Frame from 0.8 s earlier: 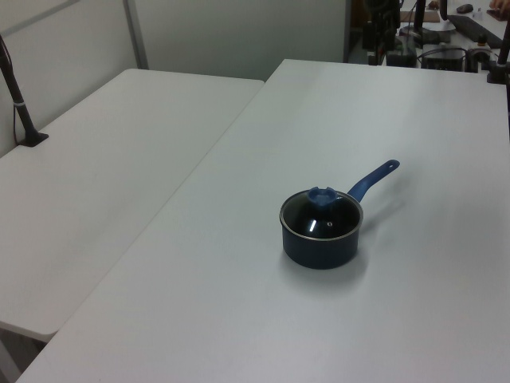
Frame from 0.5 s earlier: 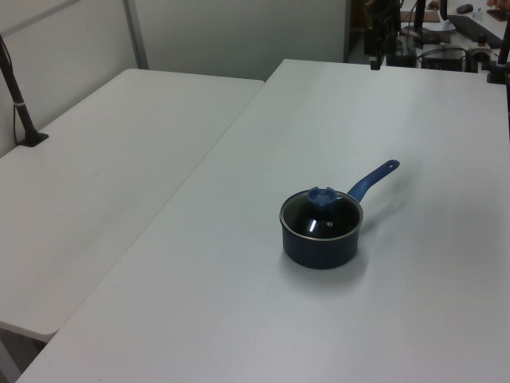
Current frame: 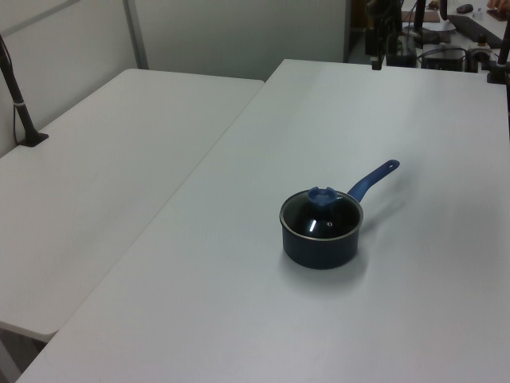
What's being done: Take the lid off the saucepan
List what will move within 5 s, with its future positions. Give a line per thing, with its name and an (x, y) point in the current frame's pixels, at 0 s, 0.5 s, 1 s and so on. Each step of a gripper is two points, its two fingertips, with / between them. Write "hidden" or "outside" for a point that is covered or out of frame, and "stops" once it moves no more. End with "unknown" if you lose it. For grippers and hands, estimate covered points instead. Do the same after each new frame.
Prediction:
gripper: (393, 55)/(378, 70) (393, 54)/(379, 69) (392, 55)/(378, 70) (385, 59)/(373, 74) (373, 74)/(363, 91) (353, 100)/(348, 119) (324, 136)/(323, 158) (319, 153)/(322, 176) (316, 158)/(319, 181) (312, 163)/(314, 188) (312, 180)/(319, 204)

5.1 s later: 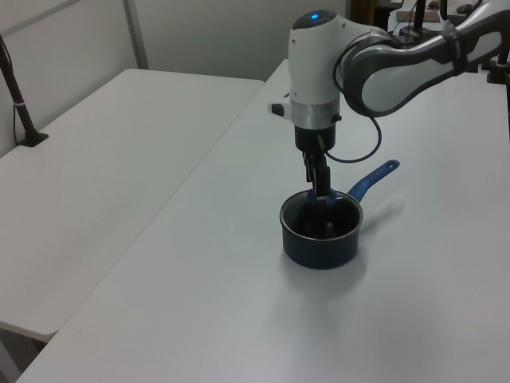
glass lid with blue knob: (321, 213) (321, 213) (324, 211) (327, 206) (326, 175) (332, 149) (335, 153) (334, 163) stops
gripper: (312, 183)/(320, 207) (316, 196)/(323, 214) (316, 195)/(322, 211) (319, 191)/(326, 207) (318, 163)/(323, 179) (332, 123)/(332, 135) (335, 141)/(334, 153) (331, 150)/(330, 162) (331, 150)/(330, 162) (331, 146)/(329, 160) (338, 113)/(335, 129)

